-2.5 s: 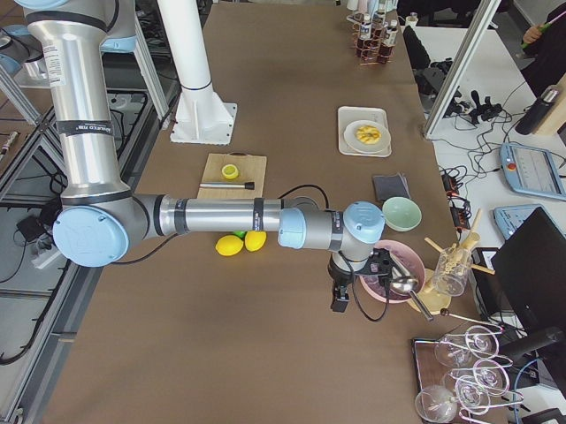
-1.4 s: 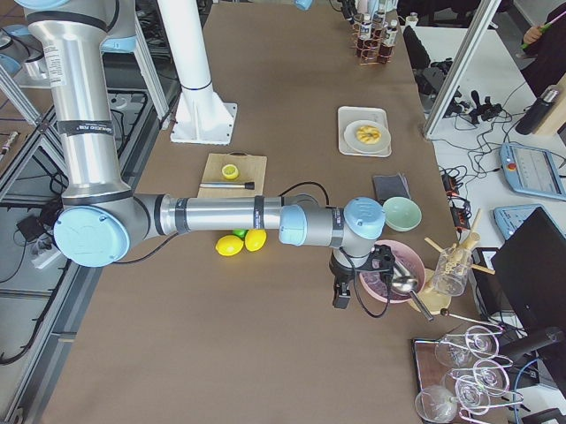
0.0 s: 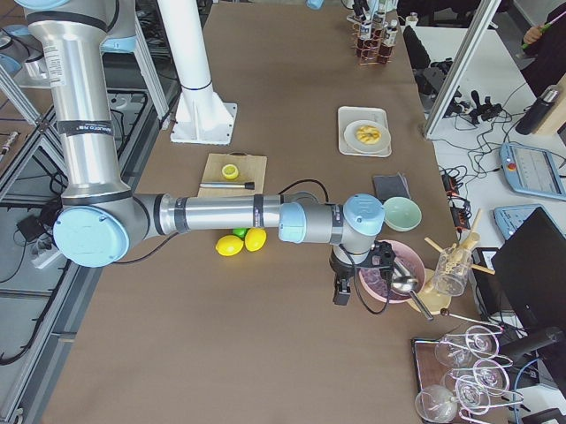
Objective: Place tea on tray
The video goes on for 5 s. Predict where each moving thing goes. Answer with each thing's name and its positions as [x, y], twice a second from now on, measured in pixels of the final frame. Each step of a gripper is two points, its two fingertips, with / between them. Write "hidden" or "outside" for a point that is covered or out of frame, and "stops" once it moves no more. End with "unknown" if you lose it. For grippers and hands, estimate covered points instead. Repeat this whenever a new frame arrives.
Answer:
tea bottle with white cap: [363, 36] [363, 36] [363, 36] [364, 32] [364, 23] [365, 13] [354, 36] [339, 67] [327, 88] [318, 96] [309, 105]
right gripper: [362, 19]/[369, 17] [362, 19]/[369, 17] [363, 19]/[369, 17] [363, 19]/[369, 17] outside outside outside outside [326, 65]/[332, 63] [316, 74]/[322, 73] [306, 84]/[313, 82]

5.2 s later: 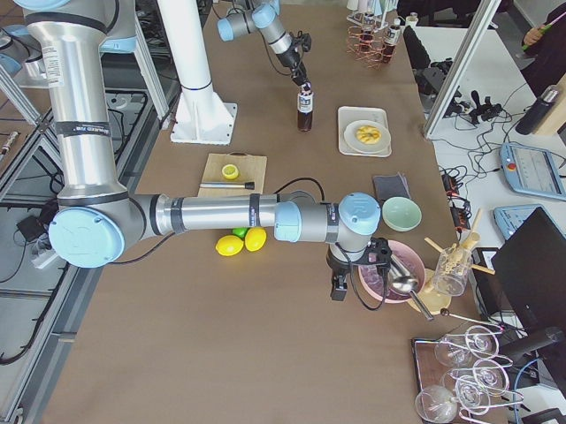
left gripper: [338, 299]/[339, 295] [337, 300]/[338, 296] [336, 301]/[337, 297] [339, 266]/[339, 262] [342, 228]/[342, 223] [344, 189]/[344, 185] [336, 155]/[336, 151] [324, 122]/[324, 118] [314, 94]/[314, 91] [307, 94]/[307, 91] [301, 94]/[301, 90]
right gripper: [302, 87]/[309, 86] [302, 90]/[308, 87] [302, 92]/[308, 89] [315, 74]/[320, 72] [329, 55]/[334, 52] [343, 35]/[347, 33] outside outside outside outside outside

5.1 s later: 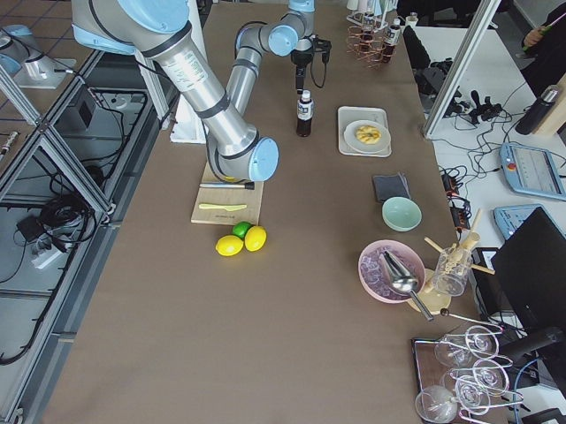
tea bottle with white cap: [304, 114] [304, 114] [304, 114] [304, 114] [304, 114] [304, 114] [305, 113] [307, 111] [315, 103] [332, 93] [349, 94]
left gripper: [300, 94]/[300, 90] [303, 96]/[303, 92] [307, 98]/[307, 94] [306, 97]/[306, 93] [304, 95]/[304, 92] [305, 95]/[305, 92] [306, 94]/[306, 91] [308, 92]/[308, 89] [317, 83]/[317, 79] [334, 73]/[334, 70] [352, 75]/[352, 71]

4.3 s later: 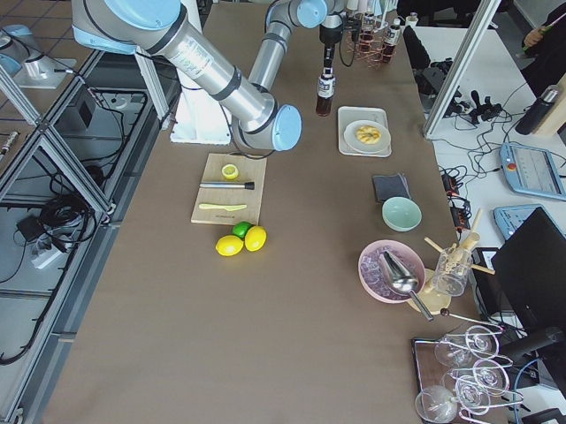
tea bottle with white cap: [325, 93] [342, 94] [359, 94] [363, 96] stops
left gripper: [327, 72]/[327, 69] [345, 74]/[345, 70] [363, 75]/[363, 72] [368, 78]/[368, 74] [367, 81]/[367, 77] [367, 80]/[367, 76] [362, 71]/[362, 67] [353, 75]/[353, 71] [352, 141]/[353, 136] [351, 206]/[353, 201] [350, 260]/[352, 255]

